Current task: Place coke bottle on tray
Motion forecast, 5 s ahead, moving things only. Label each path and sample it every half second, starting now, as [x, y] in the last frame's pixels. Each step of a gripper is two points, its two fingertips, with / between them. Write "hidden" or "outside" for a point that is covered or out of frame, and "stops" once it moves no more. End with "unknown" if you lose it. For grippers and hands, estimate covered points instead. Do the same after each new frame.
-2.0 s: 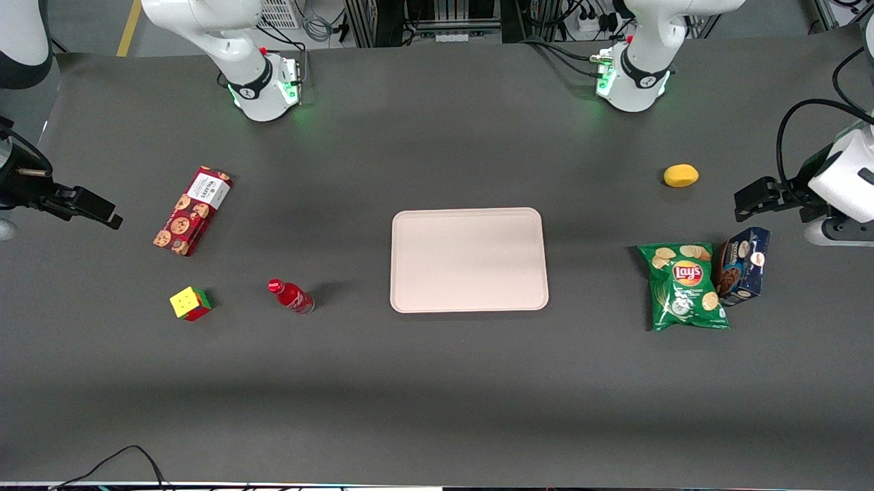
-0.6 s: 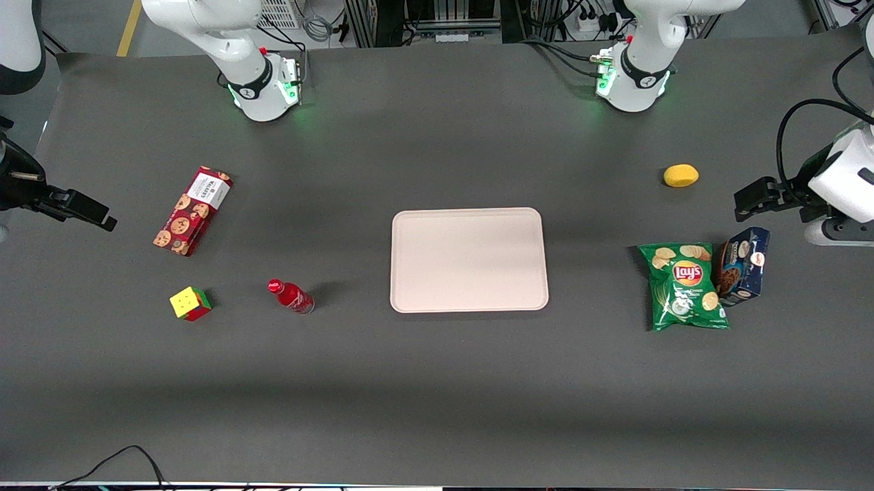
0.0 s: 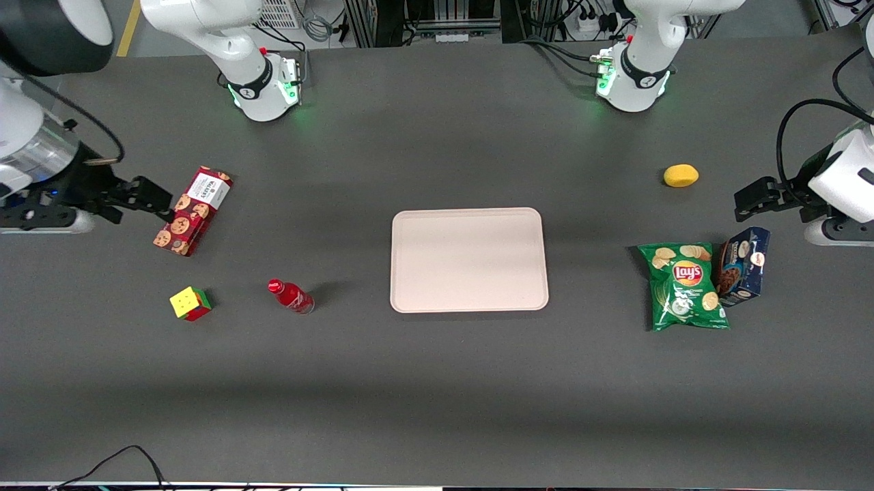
red coke bottle: [291, 296] [291, 296] [291, 296] [291, 296] [291, 296] [291, 296] [291, 296] [291, 296] [284, 289] [267, 272] [251, 256]
gripper: [125, 219]/[174, 218] [164, 212]/[214, 205] [208, 245]/[254, 239] [234, 277]/[277, 271] [248, 287]/[289, 281] [257, 296]/[297, 288] [260, 292]/[299, 285] [262, 291]/[298, 285] [276, 289]/[293, 286] [272, 290]/[289, 286] [228, 249]/[249, 245]

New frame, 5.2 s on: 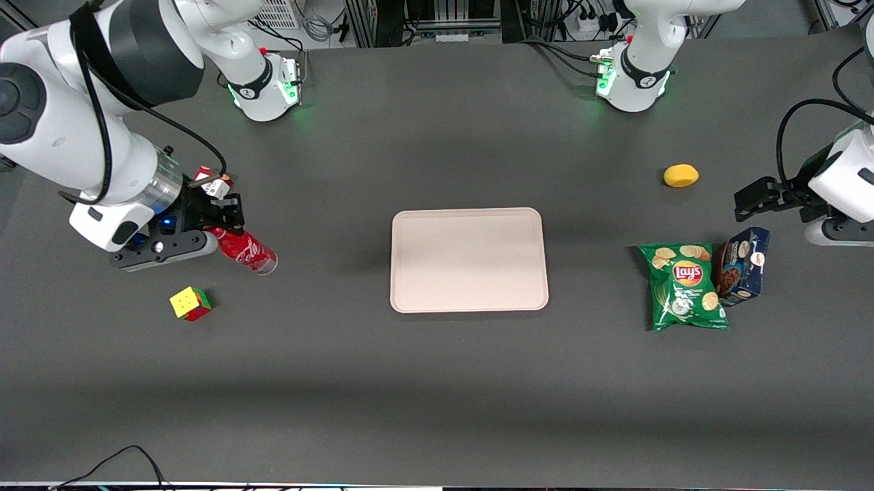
red coke bottle: [244, 250] [300, 255] [356, 261] [402, 266] stops
gripper: [218, 235]/[240, 230] [306, 209]/[328, 206] [382, 220]/[402, 220] [392, 256]/[409, 256] [392, 257]/[409, 257] [394, 258]/[411, 258] [386, 258]/[419, 259] [383, 258]/[422, 258] [336, 248]/[383, 242] [222, 195]/[277, 193] [124, 218]/[175, 226]

